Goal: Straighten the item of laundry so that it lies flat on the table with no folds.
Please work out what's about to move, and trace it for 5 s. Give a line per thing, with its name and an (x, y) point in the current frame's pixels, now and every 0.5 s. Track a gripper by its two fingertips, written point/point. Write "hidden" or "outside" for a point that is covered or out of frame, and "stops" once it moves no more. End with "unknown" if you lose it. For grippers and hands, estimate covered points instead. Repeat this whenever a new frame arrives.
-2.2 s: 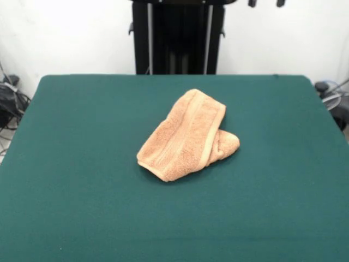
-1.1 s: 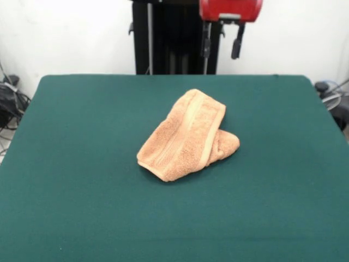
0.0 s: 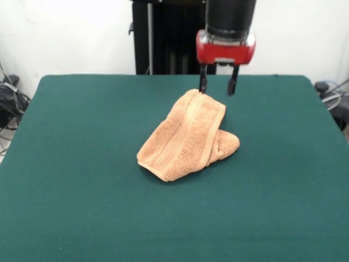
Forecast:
gripper: (229, 91)/(209, 91) (219, 121)/(200, 120) (211, 132)/(192, 131) (214, 136)/(195, 135) (214, 137)/(195, 136) (215, 138)/(197, 137) (216, 138)/(197, 137) (222, 134)/(204, 134) (241, 125)/(222, 125) (245, 129)/(226, 129) (243, 132)/(224, 132)

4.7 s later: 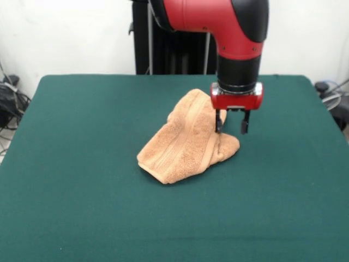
gripper: (243, 131)/(225, 131) (243, 131)/(224, 132) (249, 123)/(230, 123) (249, 115)/(230, 114) (237, 114)/(218, 113) (230, 115)/(210, 113) (216, 119)/(198, 116) (202, 128)/(185, 125) (202, 129)/(185, 126) (202, 131)/(185, 128) (202, 132)/(185, 129)

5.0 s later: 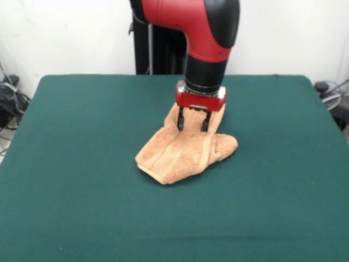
orange towel: (187, 139) (187, 139) (187, 139) (187, 137) (193, 120) (201, 100) (210, 82) (246, 74) (263, 90) (256, 116) (247, 128)
gripper: (202, 132)/(185, 129) (201, 132)/(194, 131) (198, 132)/(196, 132) (200, 122)/(199, 122) (203, 93)/(201, 92) (212, 61)/(209, 61) (220, 39)/(218, 38) (256, 26)/(253, 26) (279, 36)/(276, 36) (272, 65)/(269, 65) (261, 81)/(258, 81)

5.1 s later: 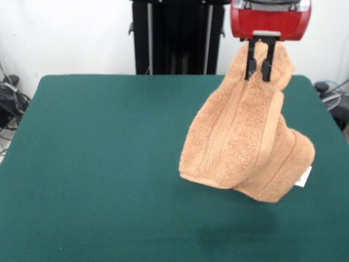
orange towel: (246, 129) (239, 141) (229, 186) stops
gripper: (260, 81)/(258, 81) (256, 87)/(252, 86) (266, 89)/(239, 87) (265, 88)/(239, 85) (271, 88)/(246, 86) (289, 94)/(266, 91) (291, 99)/(268, 94) (274, 103)/(250, 96) (261, 123)/(236, 114) (253, 159)/(226, 148) (252, 192)/(224, 179)

